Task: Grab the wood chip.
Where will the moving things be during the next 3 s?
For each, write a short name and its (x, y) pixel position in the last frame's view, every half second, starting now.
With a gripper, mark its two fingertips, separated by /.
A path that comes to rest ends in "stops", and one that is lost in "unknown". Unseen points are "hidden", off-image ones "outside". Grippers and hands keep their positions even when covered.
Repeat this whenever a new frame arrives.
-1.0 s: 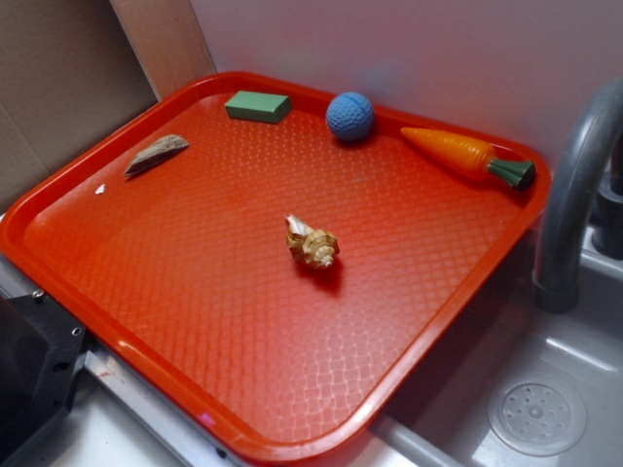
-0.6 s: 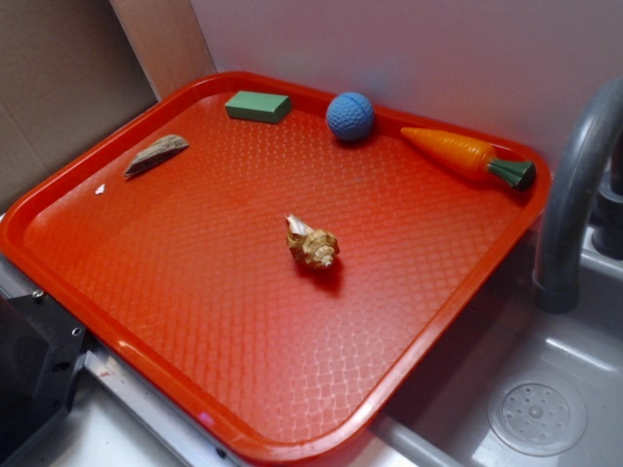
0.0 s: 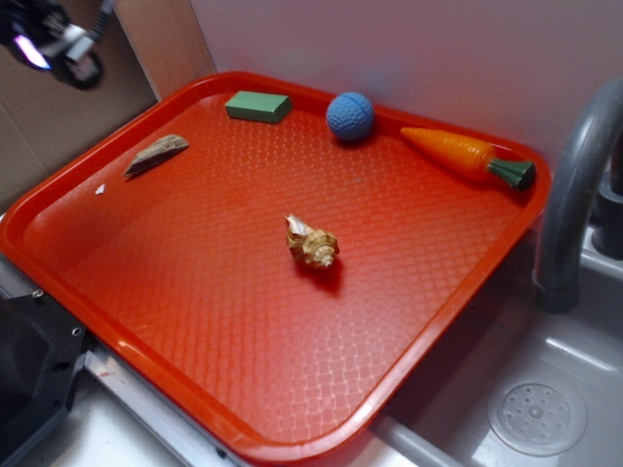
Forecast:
brown wood chip: (157, 154) (157, 154) (157, 154) (157, 154) (160, 157) (160, 158) (141, 163)
robot's right gripper: (50, 61)/(87, 76) (103, 100)/(139, 114) (104, 100)/(140, 113) (144, 143)/(180, 160) (147, 139)/(179, 155) (152, 142)/(174, 152) (141, 136)/(163, 145)

